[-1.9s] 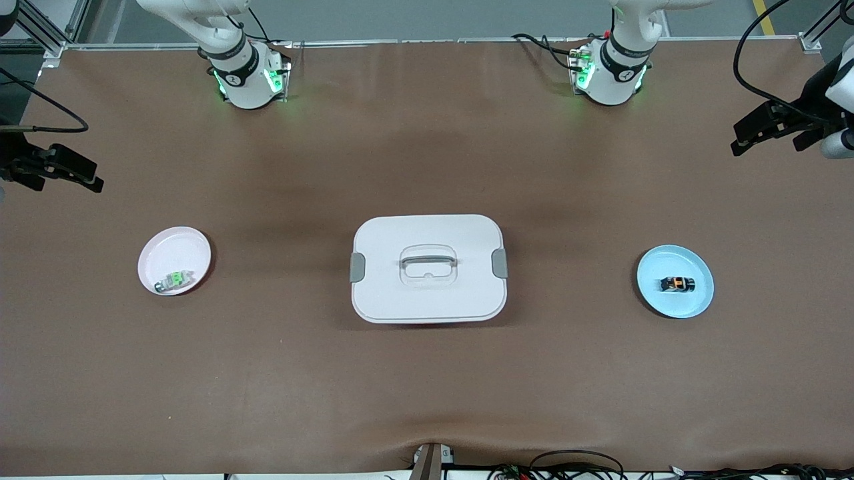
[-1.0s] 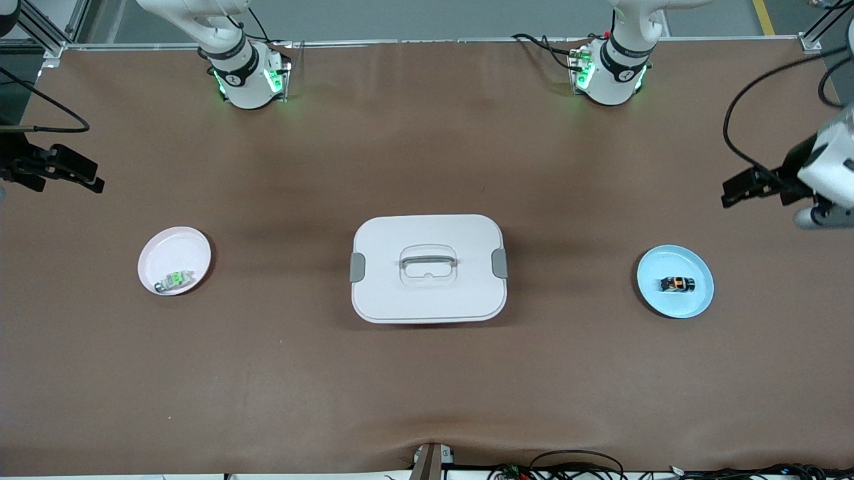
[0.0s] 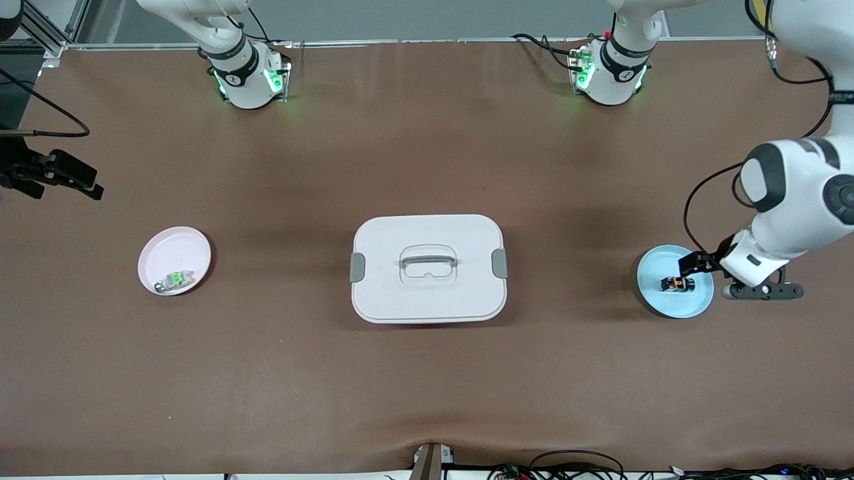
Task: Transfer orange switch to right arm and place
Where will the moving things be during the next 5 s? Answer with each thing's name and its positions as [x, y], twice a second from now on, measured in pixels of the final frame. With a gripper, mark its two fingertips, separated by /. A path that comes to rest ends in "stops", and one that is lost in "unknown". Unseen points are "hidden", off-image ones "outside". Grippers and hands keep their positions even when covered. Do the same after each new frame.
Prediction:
orange and black switch: [678, 284] [678, 284] [678, 284] [678, 284] [678, 284] [678, 284] [671, 284] [653, 274] [607, 264] [551, 248] [495, 229]
robot's left gripper: [684, 275]/[724, 275] [669, 281]/[706, 281] [666, 282]/[702, 283] [668, 284]/[704, 286] [663, 285]/[696, 287] [664, 288]/[691, 290] [662, 291]/[690, 294] [644, 279]/[673, 280] [599, 271]/[628, 267] [548, 257]/[576, 248] [485, 237]/[511, 223]
robot's right gripper: [44, 194]/[99, 195] [55, 200]/[110, 199] [82, 205]/[138, 201] [112, 218]/[165, 213] [117, 219]/[169, 214] [145, 218]/[191, 211] [197, 206]/[235, 201] [255, 201]/[288, 195] [299, 198]/[328, 192] [339, 189]/[365, 188] [370, 185]/[393, 187]

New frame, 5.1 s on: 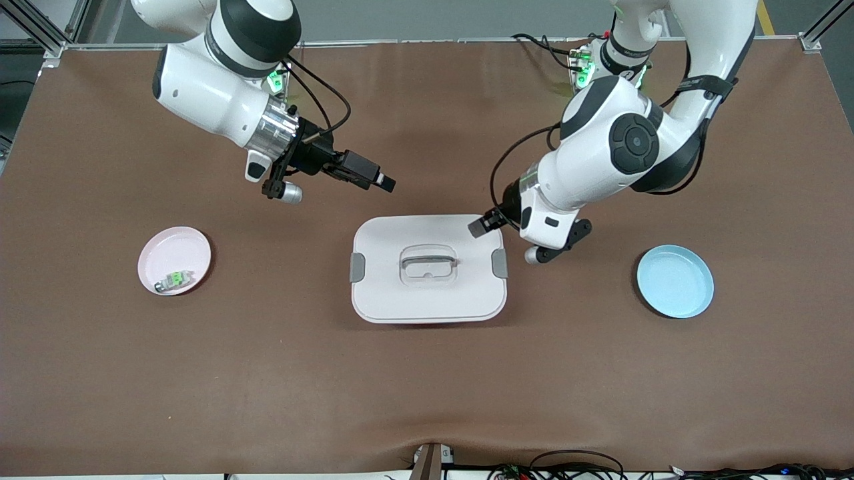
orange and black switch: [483, 223] [450, 205] [426, 201] [419, 199] [413, 196] [407, 193] [407, 193] [407, 193] [406, 194] [402, 193] [370, 191]
robot's left gripper: [474, 231]/[499, 216] [442, 212]/[463, 192] [418, 211]/[436, 186] [411, 205]/[428, 179] [405, 199]/[422, 172] [400, 195]/[417, 169] [400, 196]/[417, 169] [399, 196]/[416, 169] [399, 196]/[416, 169] [396, 200]/[419, 164] [429, 213]/[452, 177]
robot's right gripper: [371, 185]/[394, 188] [385, 186]/[408, 187] [396, 180]/[420, 181] [397, 187]/[421, 190] [403, 183]/[428, 186] [405, 184]/[430, 186] [411, 186]/[428, 188] [414, 189]/[425, 191] [414, 189]/[424, 191] [411, 191]/[422, 193] [386, 190]/[397, 192]

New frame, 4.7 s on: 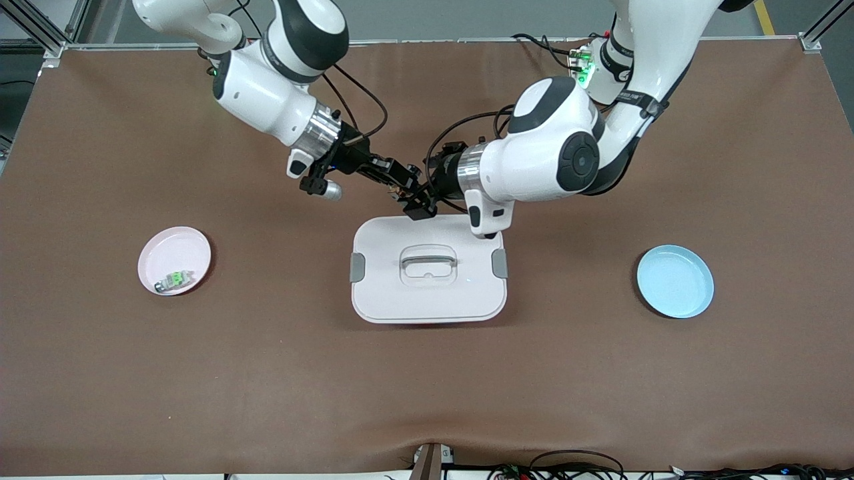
orange and black switch: [399, 192] [342, 191] [243, 209] [178, 228] [144, 246] [149, 255] [155, 249] [157, 247] [169, 246] [176, 245] [177, 244]
robot's left gripper: [402, 201]/[425, 165] [458, 227]/[483, 191] [547, 260]/[580, 230] [611, 268]/[654, 246] [658, 257]/[709, 243] [677, 215]/[734, 210] [695, 178]/[754, 175] [717, 165]/[778, 162] stops
robot's right gripper: [408, 189]/[418, 191] [352, 187]/[365, 187] [241, 207]/[257, 199] [161, 228]/[177, 215] [133, 256]/[144, 241] [148, 266]/[156, 251] [152, 257]/[157, 242] [152, 256]/[157, 241] [169, 254]/[173, 240] stops

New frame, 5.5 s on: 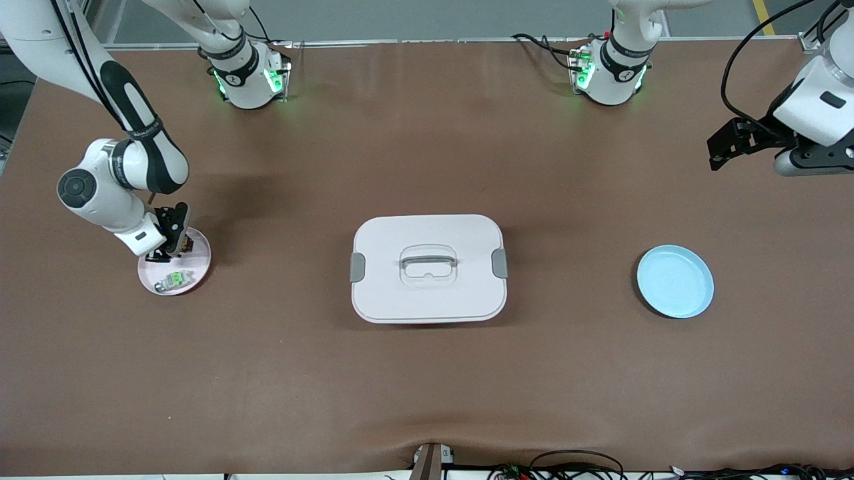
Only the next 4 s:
robot's right gripper: [175, 255]/[180, 236] [160, 268]/[171, 236] [116, 270]/[130, 234] [78, 267]/[108, 231] [66, 254]/[115, 232] [44, 221]/[99, 221] [36, 168]/[92, 172] [36, 150]/[95, 152] outside/[58, 175]

